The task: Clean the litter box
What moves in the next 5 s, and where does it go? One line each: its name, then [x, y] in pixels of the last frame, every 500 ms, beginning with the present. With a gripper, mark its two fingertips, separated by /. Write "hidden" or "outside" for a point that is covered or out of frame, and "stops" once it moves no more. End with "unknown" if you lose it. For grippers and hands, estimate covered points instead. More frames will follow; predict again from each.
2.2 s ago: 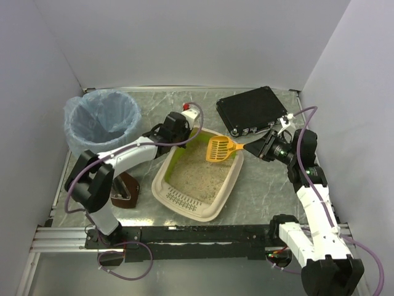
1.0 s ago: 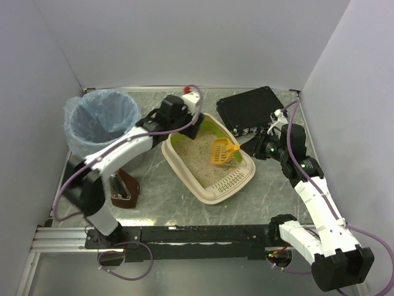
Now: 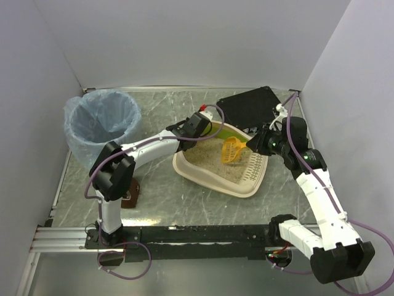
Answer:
beige and green litter box: [221, 160] [221, 160] [222, 160] [222, 160] [222, 160] [221, 160] [221, 160] [219, 159] [218, 158] [218, 157] [217, 152]
orange slotted scoop: [234, 150] [247, 152] [247, 150] [243, 151] [240, 149] [236, 150] [235, 152] [234, 153] [232, 153] [228, 150] [220, 143]
robot's left gripper: [184, 135]/[186, 137] [183, 138]/[185, 139] [182, 139]/[184, 140] [183, 140]/[185, 142] [182, 143]/[184, 144] [182, 144]/[184, 144] [182, 144]/[184, 145] [181, 143]/[183, 144] [180, 139]/[182, 140] [182, 134]/[184, 135] [183, 125]/[185, 126]
robot's right gripper: [247, 144]/[250, 144] [255, 143]/[258, 144] [246, 138]/[250, 138] [238, 137]/[241, 136] [232, 134]/[236, 134] [234, 135]/[238, 135] [243, 141]/[247, 142] [243, 149]/[246, 151] [243, 155]/[246, 156] [240, 155]/[243, 156] [233, 151]/[235, 152]

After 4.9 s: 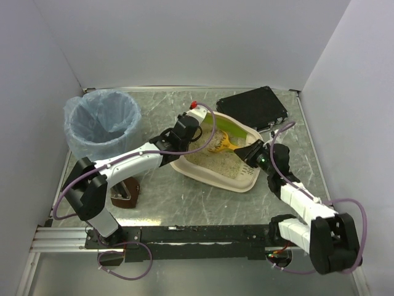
beige and green litter box: [217, 152] [217, 151] [215, 148] [210, 150] [205, 153] [203, 155] [205, 157] [207, 162] [211, 165] stops
orange slotted scoop: [221, 143] [211, 140] [204, 135] [203, 138] [205, 140] [211, 138] [213, 141] [217, 142] [216, 150] [218, 151] [219, 154]
robot's left gripper: [183, 125]/[185, 126] [184, 124]/[187, 125] [182, 124]/[185, 125] [169, 132]/[172, 133] [166, 138]/[168, 139] [165, 140]/[168, 140] [167, 139]/[170, 140] [178, 138]/[180, 138] [186, 134]/[188, 135] [184, 122]/[195, 128] [180, 112]/[197, 121]
robot's right gripper: [235, 152]/[236, 153] [227, 146]/[229, 148] [217, 140]/[219, 141] [220, 142]/[221, 143] [223, 142]/[224, 144] [234, 143]/[234, 144] [233, 148]/[233, 150] [241, 150]/[241, 151] [239, 156]/[239, 158] [243, 158]/[243, 159] [244, 160]/[243, 162]

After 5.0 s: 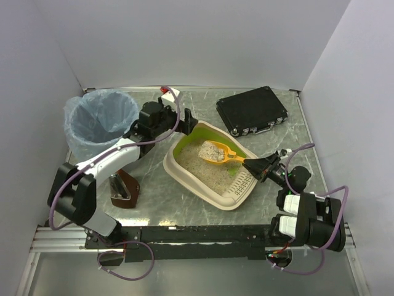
orange slotted scoop: [219, 154] [219, 153] [219, 151] [224, 140] [220, 137] [222, 136] [222, 142] [222, 142] [223, 143] [219, 145] [219, 145]
robot's left gripper: [181, 113]/[197, 121] [170, 116]/[189, 122] [164, 122]/[183, 125] [161, 122]/[180, 124] [160, 120]/[179, 122] [160, 121]/[179, 123] [161, 123]/[180, 124] [162, 124]/[181, 126] [164, 126]/[182, 128] stops
robot's right gripper: [244, 160]/[243, 162] [244, 160]/[244, 161] [245, 160]/[244, 161] [251, 152]/[249, 154] [248, 151]/[247, 152] [248, 150]/[247, 152] [246, 154]/[246, 156] [245, 154]/[245, 155] [245, 154]/[245, 155] [242, 154]/[242, 156] [241, 153]/[241, 155]

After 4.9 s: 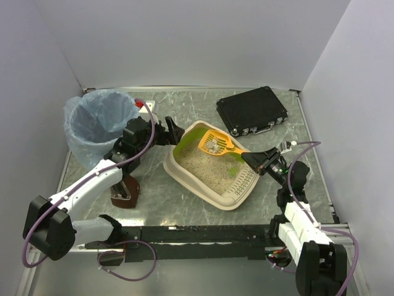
beige and green litter box: [211, 165] [211, 165] [211, 165] [211, 165] [209, 167] [205, 169] [203, 171] [203, 171] [203, 171] [203, 171] [208, 169]
orange slotted scoop: [219, 144] [216, 146] [217, 144] [218, 141] [215, 128] [182, 102] [138, 96] [114, 106] [108, 107] [135, 82] [197, 86]
robot's left gripper: [165, 129]/[184, 130] [167, 129]/[185, 131] [167, 135]/[185, 138] [169, 144]/[186, 146] [170, 147]/[176, 148] [161, 153]/[167, 154] [160, 154]/[166, 155] [161, 154]/[166, 155] [160, 154]/[166, 155] [161, 154]/[166, 155] [165, 149]/[171, 150]
robot's right gripper: [242, 153]/[242, 154] [241, 152]/[241, 154] [242, 151]/[242, 152] [243, 149]/[242, 151] [244, 135]/[244, 136] [220, 111]/[220, 113] [158, 87]/[159, 89] [135, 101]/[137, 100] [126, 112]/[127, 109] [142, 89]/[145, 86] [221, 91]/[223, 91]

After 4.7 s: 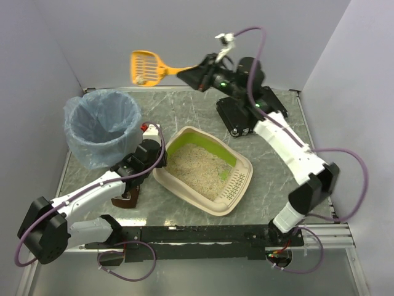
beige and green litter box: [203, 171] [211, 168] [219, 165] [220, 165] [220, 165] [220, 166] [218, 166] [215, 161] [214, 159] [207, 156] [203, 153]
orange slotted scoop: [151, 69] [223, 95] [241, 136] [238, 144] [236, 151] [230, 153] [218, 149] [211, 145] [212, 143] [214, 138] [213, 135]
robot's left gripper: [161, 154]/[167, 154] [175, 141]/[180, 143] [188, 116]/[204, 126] [181, 143]/[202, 144] [181, 157]/[197, 156] [184, 154]/[187, 154] [182, 150]/[184, 150] [181, 146]/[184, 146] [177, 145]/[180, 144] [169, 141]/[172, 141] [169, 134]/[172, 134]
robot's right gripper: [175, 75]/[178, 74] [243, 108]/[245, 108] [250, 147]/[253, 147] [242, 147]/[246, 147] [244, 154]/[248, 154] [238, 153]/[242, 154] [221, 157]/[223, 159] [216, 161]/[218, 163] [222, 161]/[223, 163] [226, 159]/[226, 160] [226, 160]/[226, 161]

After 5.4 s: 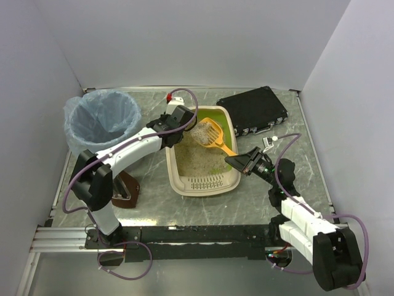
orange slotted scoop: [210, 135] [206, 134] [210, 132] [211, 132] [209, 134] [208, 137] [209, 139] [206, 134] [202, 138] [203, 138] [206, 137]
robot's left gripper: [169, 130]/[171, 131] [168, 129]/[171, 129] [168, 129]/[171, 129] [168, 129]/[170, 129] [168, 130]/[170, 130] [166, 131]/[169, 131] [163, 134]/[167, 134] [154, 130]/[174, 126] [153, 131]/[175, 125] [154, 131]/[175, 126] [152, 135]/[173, 128]

